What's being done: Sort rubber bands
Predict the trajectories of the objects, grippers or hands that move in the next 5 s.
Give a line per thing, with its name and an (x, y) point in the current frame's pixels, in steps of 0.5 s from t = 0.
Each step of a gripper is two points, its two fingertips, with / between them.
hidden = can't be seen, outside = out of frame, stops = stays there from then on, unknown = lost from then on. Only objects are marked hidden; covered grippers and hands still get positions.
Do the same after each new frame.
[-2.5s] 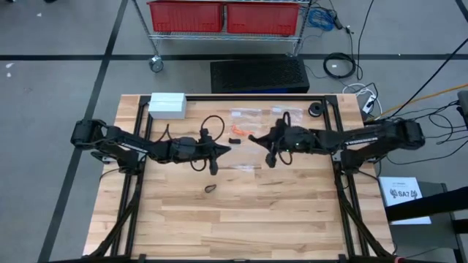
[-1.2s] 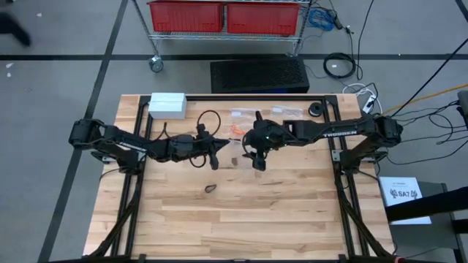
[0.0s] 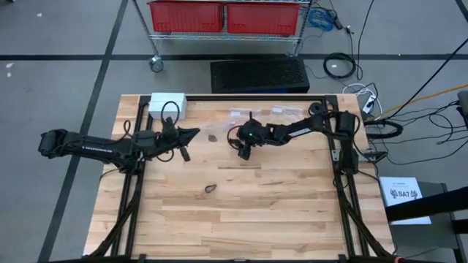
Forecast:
clear bag of black rubber bands: (214, 132) (214, 134) (216, 139) (218, 143) (219, 144) (219, 141) (218, 138) (219, 144) stops
black rubber band: (211, 188) (211, 188) (211, 188) (211, 188) (211, 188) (211, 188) (211, 188) (211, 188) (210, 190) (221, 153) (219, 150)
robot's left gripper: (200, 130)/(200, 130) (200, 131)/(200, 131) (206, 138)/(206, 138) (209, 139)/(209, 139) (209, 140)/(209, 140) (208, 138)/(208, 138) (205, 135)/(205, 135) (206, 138)/(206, 138) (206, 139)/(206, 139) stops
robot's right gripper: (236, 145)/(239, 137) (241, 154)/(241, 153) (234, 138)/(234, 138) (227, 137)/(227, 137) (225, 144)/(225, 141) (229, 148)/(230, 137) (220, 192)/(217, 181) (213, 192)/(212, 182) (211, 191)/(211, 191) (223, 148)/(223, 148) (224, 144)/(224, 144)

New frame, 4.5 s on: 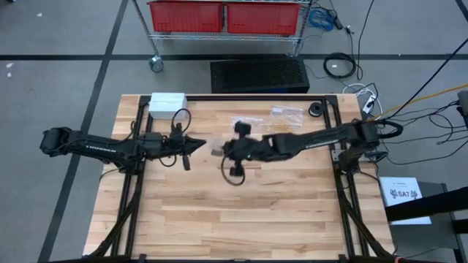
clear bag of black rubber bands: (218, 147) (218, 147) (219, 148) (219, 148) (221, 155) (226, 164) (232, 172) (238, 180) (239, 184) (239, 188) (239, 194)
black rubber band: (221, 153) (219, 150) (218, 150) (219, 151) (217, 159) hidden hidden hidden hidden hidden (230, 192)
robot's left gripper: (206, 142)/(206, 142) (206, 142)/(206, 142) (206, 142)/(206, 142) (206, 142)/(206, 142) (207, 147)/(207, 147) (202, 146)/(202, 146) (209, 159)/(209, 159) (236, 173)/(236, 178) (226, 159)/(226, 159) (220, 175)/(220, 175) (226, 172)/(226, 172)
robot's right gripper: (223, 148)/(223, 148) (224, 144)/(224, 144) (220, 146)/(221, 142) (246, 147)/(246, 139) (257, 159)/(258, 152) (256, 166)/(256, 161) (257, 172)/(257, 168) (258, 177)/(259, 172) (255, 174)/(257, 171) (254, 173)/(257, 171) (252, 179)/(257, 174)

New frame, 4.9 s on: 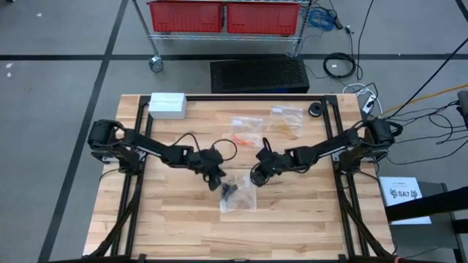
clear bag of black rubber bands: (238, 193) (242, 197) (245, 194) (250, 166) (251, 156) (248, 155) (247, 155) (244, 158) stops
black rubber band: (230, 191) (233, 198) (238, 198) (244, 178) hidden hidden (245, 159) (241, 163) stops
robot's left gripper: (225, 176)/(225, 176) (227, 162)/(227, 162) (230, 155)/(230, 155) (232, 154)/(232, 156) (235, 148)/(235, 155) (236, 148)/(236, 155) stops
robot's right gripper: (251, 175)/(254, 171) (252, 184)/(258, 180) (249, 174)/(250, 174) (247, 153)/(247, 153) (246, 150)/(246, 150) (245, 150)/(245, 150) (244, 151)/(244, 151) (243, 152)/(244, 148) (239, 152)/(240, 146) (238, 152)/(238, 150) (242, 153)/(242, 152)

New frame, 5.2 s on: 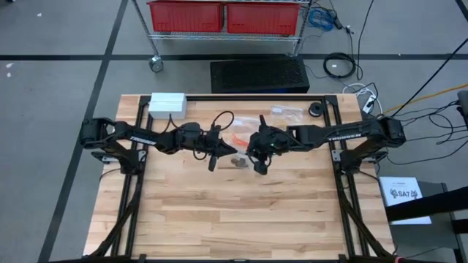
clear bag of black rubber bands: (244, 158) (244, 155) (246, 153) (243, 151) (245, 150) (247, 154) (256, 169) stops
clear bag of orange rubber bands: (246, 132) (246, 132) (246, 132) (246, 132) (246, 132) (246, 132) (244, 133) (235, 136) (216, 156) stops
black rubber band: (240, 161) (240, 159) (242, 157) (241, 158) (241, 159) (243, 163) (252, 177) stops
robot's left gripper: (237, 151)/(237, 151) (237, 148)/(237, 148) (237, 147)/(237, 147) (231, 137)/(233, 141) (227, 127)/(230, 134) (225, 134)/(228, 141) (235, 137)/(237, 143) (226, 148)/(226, 148) (207, 167)/(207, 167) (206, 166)/(207, 169) (215, 161)/(216, 164)
robot's right gripper: (246, 154)/(246, 153) (260, 157)/(260, 157) (271, 158)/(271, 157) (270, 148)/(273, 142) (249, 160)/(249, 159) (251, 170)/(251, 170) (263, 181)/(263, 181) (268, 176)/(268, 176) (268, 176)/(268, 176) (263, 175)/(263, 175) (254, 174)/(254, 174)

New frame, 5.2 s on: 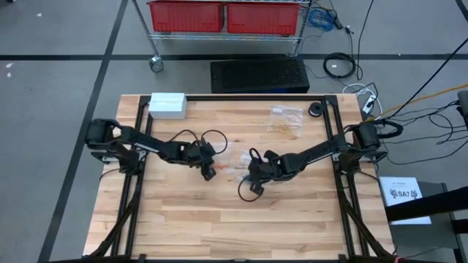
clear bag of black rubber bands: (252, 168) (250, 164) (247, 162) (246, 163) stops
clear bag of orange rubber bands: (217, 158) (209, 160) stops
clear bag of yellow rubber bands: (286, 121) (286, 121) (286, 121) (286, 121) (286, 121) (286, 122) (286, 130) (286, 150) (287, 161) stops
robot's left gripper: (213, 162)/(213, 162) (202, 163)/(202, 163) (203, 158)/(203, 159) (205, 157)/(205, 157) (206, 155)/(206, 155) (208, 151)/(209, 151) (208, 150)/(208, 150) (208, 150)/(209, 150) (211, 150)/(211, 150) (208, 142)/(208, 142) (204, 133)/(204, 133)
robot's right gripper: (254, 173)/(254, 173) (248, 166)/(248, 166) (246, 160)/(246, 160) (244, 160)/(244, 160) (250, 142)/(250, 142) (282, 120)/(282, 120) (285, 129)/(285, 129) (289, 157)/(289, 157) (288, 164)/(288, 164) (282, 157)/(282, 157) (270, 136)/(270, 136)

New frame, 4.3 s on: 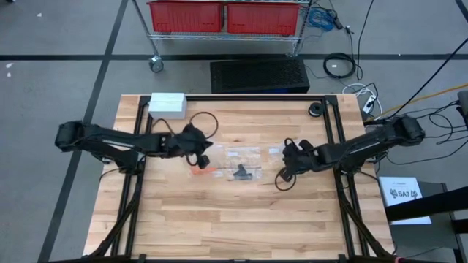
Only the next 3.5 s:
robot's left gripper: (212, 143)/(212, 144) (204, 136)/(204, 136) (191, 134)/(191, 134) (181, 137)/(181, 137) stops
robot's right gripper: (283, 159)/(283, 159) (270, 145)/(270, 145) (288, 134)/(288, 134) (294, 139)/(294, 139) (293, 136)/(293, 136) stops

